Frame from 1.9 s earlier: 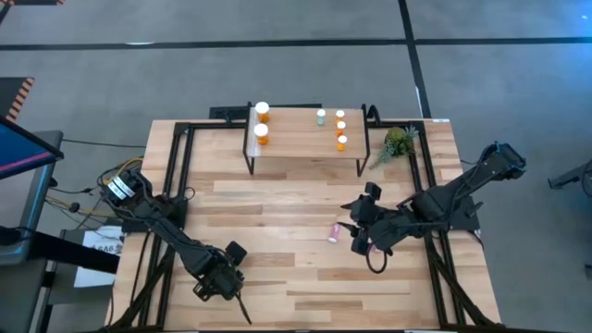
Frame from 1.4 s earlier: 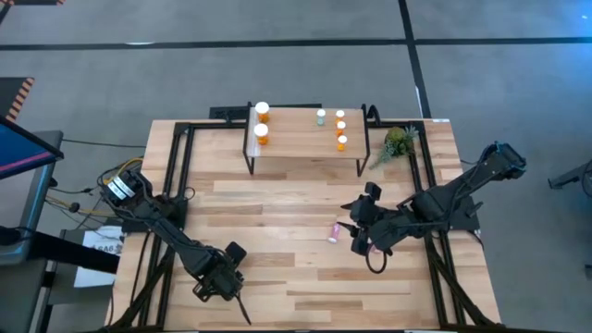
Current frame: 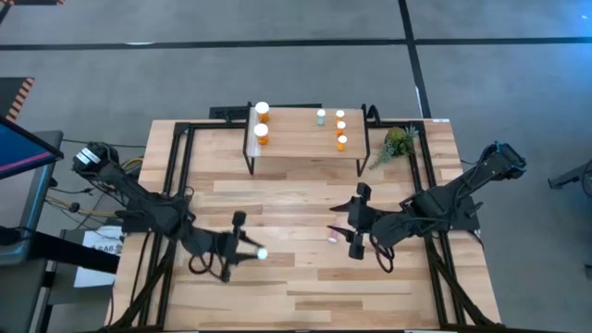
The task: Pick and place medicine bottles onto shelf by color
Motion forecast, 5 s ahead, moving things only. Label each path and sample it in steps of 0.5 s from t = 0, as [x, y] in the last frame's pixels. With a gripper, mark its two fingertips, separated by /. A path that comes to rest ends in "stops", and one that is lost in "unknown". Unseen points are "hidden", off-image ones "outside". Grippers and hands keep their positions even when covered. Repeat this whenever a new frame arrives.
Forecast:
green medicine bottle: [261, 253] [271, 228] [273, 224] [273, 224] [274, 224] [274, 224] [274, 224] [274, 224] [275, 224] [275, 223] [271, 220]
robot's left gripper: [265, 249]/[263, 256] [276, 224]/[276, 231] [278, 221]/[278, 228] [278, 222]/[278, 228] [278, 222]/[278, 229] [278, 222]/[278, 229] [278, 222]/[278, 229] [278, 221]/[278, 230] [277, 213]/[278, 229] [275, 211]/[277, 229] [267, 205]/[269, 224]
robot's right gripper: [328, 226]/[331, 209] [312, 227]/[312, 208] [284, 232]/[283, 213] [271, 230]/[269, 212] [270, 232]/[269, 215] [271, 233]/[270, 215] [271, 230]/[270, 218] stops

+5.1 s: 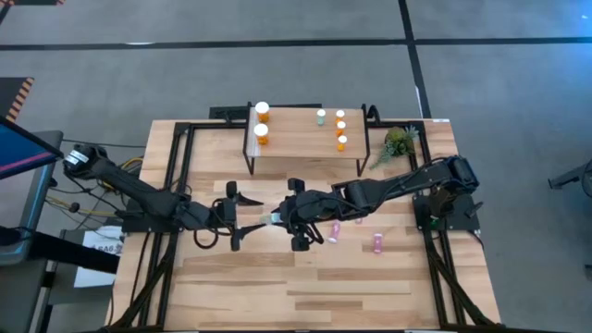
green medicine bottle: [270, 219] [275, 212] [284, 192] [293, 172] [303, 160] [314, 148] hidden hidden hidden hidden hidden
robot's right gripper: [273, 226]/[273, 215] [277, 218]/[277, 207] [287, 196]/[288, 185] [293, 178]/[295, 168] [298, 168]/[300, 159] [305, 156]/[308, 147] [320, 135]/[325, 128] [322, 121]/[327, 114] [318, 130]/[323, 123] stops

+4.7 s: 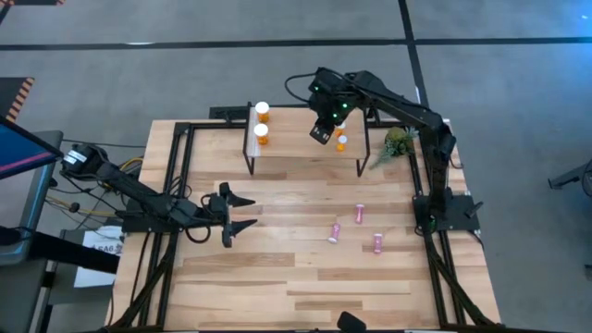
robot's right gripper: [318, 132]/[323, 126] [319, 133]/[324, 127] [319, 133]/[323, 126] [319, 138]/[324, 131] [318, 133]/[322, 127] [316, 132]/[321, 126] [319, 134]/[324, 128] [316, 134]/[321, 128] [317, 137]/[323, 130] [317, 138]/[325, 128] [325, 130]/[334, 120]

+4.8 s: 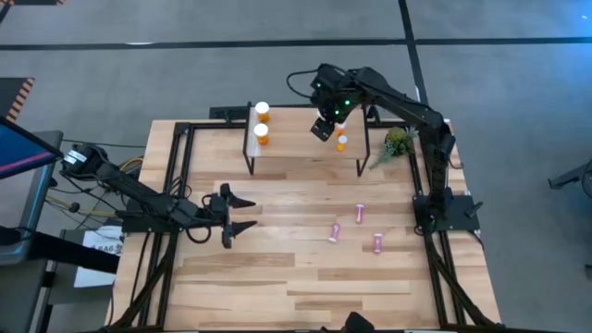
robot's left gripper: [256, 205]/[258, 221] [256, 204]/[258, 220] [256, 202]/[258, 218] [254, 195]/[256, 212] [255, 197]/[257, 213] [255, 198]/[257, 214] [258, 203]/[260, 218] [284, 214]/[287, 231] [323, 237]/[323, 254] [309, 238]/[309, 258] [269, 224]/[268, 243]
robot's right gripper: [319, 132]/[327, 122] [334, 130]/[343, 118] [354, 172]/[360, 156] [335, 228]/[337, 214] [331, 233]/[334, 220] [336, 234]/[339, 222] [351, 249]/[354, 237] [371, 239]/[378, 229] [376, 244]/[381, 233] [381, 250]/[390, 242] [379, 247]/[387, 242]

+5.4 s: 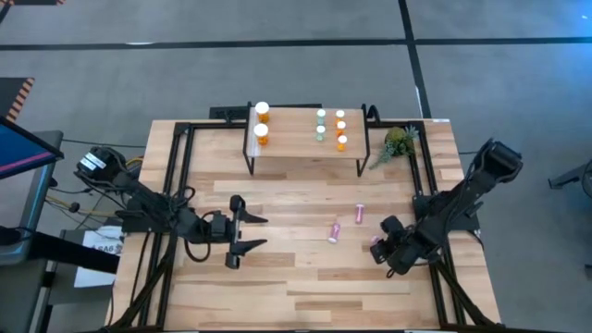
pink medicine bottle: [377, 243] [378, 244] hidden hidden [364, 253] [347, 244] [326, 234] stops
robot's left gripper: [268, 221]/[268, 239] [269, 221]/[268, 239] [269, 221]/[268, 239] [269, 221]/[269, 238] [270, 221]/[269, 238] [284, 228]/[283, 245] [291, 220]/[286, 239] [299, 217]/[293, 238] [320, 217]/[314, 237] stops
robot's right gripper: [377, 246]/[385, 241] [378, 252]/[385, 246] [382, 256]/[387, 249] [380, 258]/[383, 252] [371, 259]/[374, 253] [340, 255]/[342, 248] [324, 239]/[326, 232] [318, 231]/[320, 224] [318, 233]/[320, 226] stops

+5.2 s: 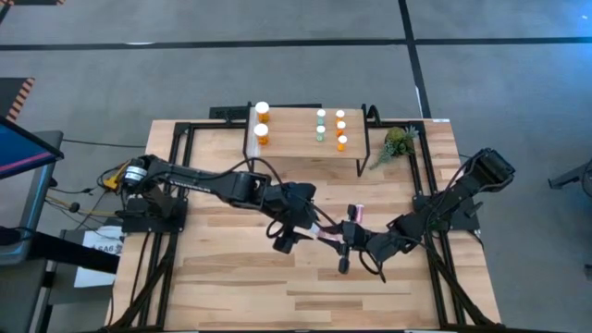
pink medicine bottle: [323, 232] [321, 232] [320, 231] [319, 231] [313, 221] [303, 206] [296, 178] [289, 150] [282, 121] [284, 103] [290, 108]
robot's left gripper: [319, 221]/[313, 237] [317, 222]/[313, 233] [317, 223]/[314, 231] [314, 223]/[311, 230] [313, 220]/[311, 227] [306, 202]/[305, 209] [293, 163]/[292, 170] [284, 129]/[284, 137] [278, 118]/[279, 125] [279, 99]/[281, 106] [287, 105]/[288, 111]
robot's right gripper: [317, 237]/[318, 230] [317, 237]/[318, 229] [317, 237]/[318, 229] [316, 236]/[318, 228] [316, 240]/[319, 227] [319, 226]/[325, 210] [324, 221]/[330, 205] [324, 219]/[329, 202] [324, 204]/[329, 187] [326, 197]/[332, 180] [327, 186]/[333, 169]

